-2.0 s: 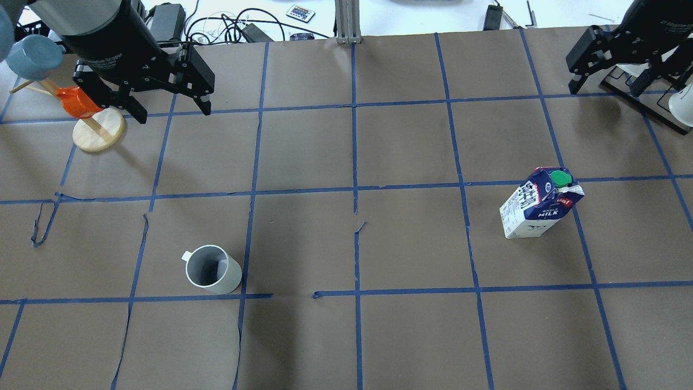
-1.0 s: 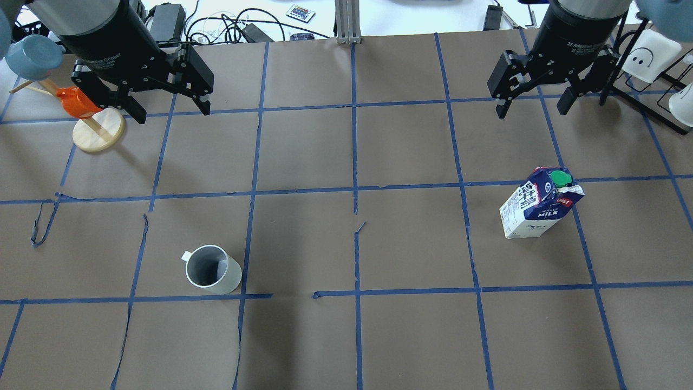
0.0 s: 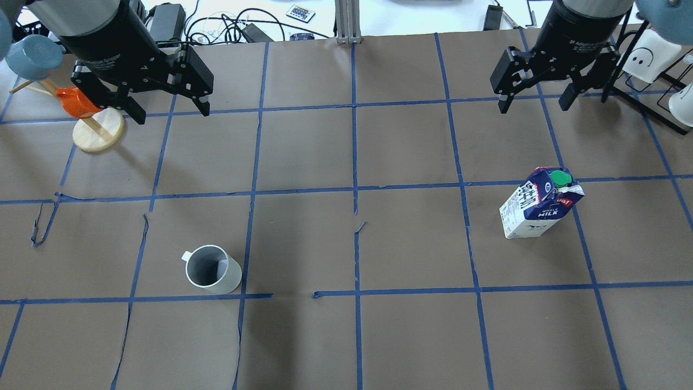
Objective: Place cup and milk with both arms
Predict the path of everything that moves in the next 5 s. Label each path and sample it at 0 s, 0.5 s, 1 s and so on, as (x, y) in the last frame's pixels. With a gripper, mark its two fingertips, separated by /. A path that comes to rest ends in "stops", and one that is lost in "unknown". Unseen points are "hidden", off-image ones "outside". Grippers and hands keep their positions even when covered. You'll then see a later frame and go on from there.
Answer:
blue and white milk carton: (539, 204) (539, 204) (539, 204) (539, 204) (539, 204) (539, 204) (539, 204) (539, 204) (541, 201) (545, 191) (550, 182)
robot's left gripper: (146, 120)/(205, 111) (146, 120)/(205, 111) (141, 128)/(201, 121) (130, 135)/(191, 130) (130, 136)/(191, 130) (125, 136)/(186, 129) (125, 156)/(184, 146) (162, 219)/(215, 208) (194, 264)/(241, 255) (211, 277)/(249, 274) (213, 274)/(242, 276)
robot's right gripper: (503, 110)/(559, 108) (505, 110)/(561, 107) (506, 111)/(562, 108) (516, 113)/(572, 112) (526, 139)/(578, 136) (538, 159)/(588, 156) (532, 179)/(580, 176) (530, 184)/(576, 180) (531, 185)/(573, 182) (537, 190)/(564, 188) (549, 176)/(568, 175)

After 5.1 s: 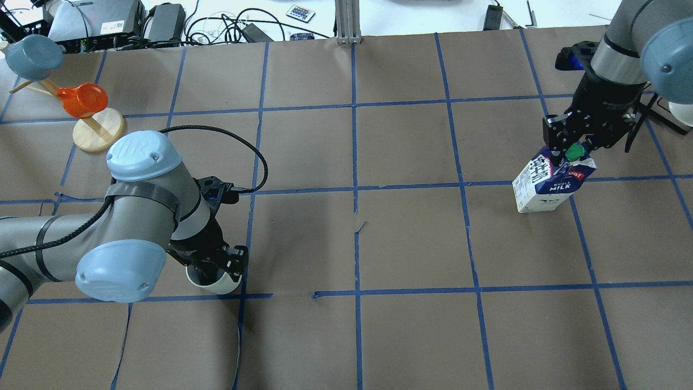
white mug: (213, 270) (212, 271) (208, 268) (217, 240) (263, 219) (313, 176) (345, 159) (351, 176) (356, 177) stops
blue and white milk carton: (551, 179) (553, 169) (550, 165) (550, 160) (550, 156) (548, 156) (547, 159) (547, 161) (544, 160) (508, 157) (459, 153)
robot's left gripper: (211, 273)/(239, 277) (220, 277)/(227, 278) (222, 273)/(224, 273) (227, 236)/(228, 236) (273, 208)/(274, 207) (331, 152)/(332, 152) (366, 145)/(367, 144) (367, 157)/(368, 157) (358, 157)/(375, 145) (303, 128)/(345, 109) (215, 132)/(267, 119)
robot's right gripper: (553, 167)/(572, 166) (555, 152)/(574, 152) (553, 151)/(572, 151) (554, 144)/(574, 144) (553, 140)/(573, 140) (551, 141)/(571, 141) (550, 143)/(569, 144) (549, 144)/(569, 145) (549, 143)/(568, 144) (519, 138)/(539, 139) (453, 133)/(472, 132)

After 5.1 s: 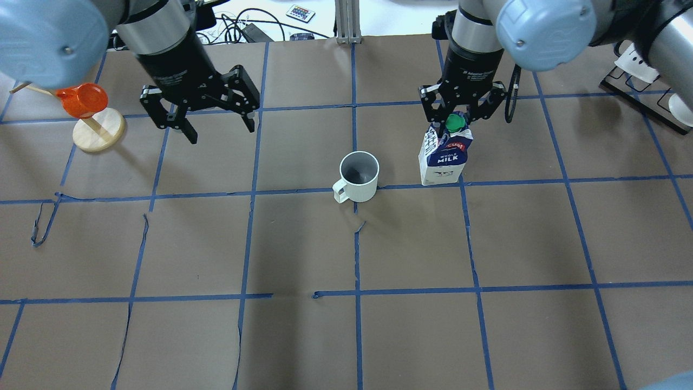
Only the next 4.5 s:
blue and white milk carton: (445, 152) (422, 157) (408, 158) (406, 158) (401, 157) (399, 162) stops
robot's left gripper: (198, 140)/(250, 128) (150, 145)/(204, 138) (136, 138)/(191, 131) (145, 110)/(199, 101) (168, 110)/(222, 103) (169, 112)/(222, 105) stops
robot's right gripper: (439, 136)/(458, 135) (415, 142)/(432, 140) (404, 144)/(421, 142) (401, 144)/(419, 143) (395, 143)/(412, 143) (393, 147)/(410, 147) (387, 147)/(417, 148) (400, 118)/(446, 122) (474, 99)/(526, 99) (501, 109)/(557, 105)

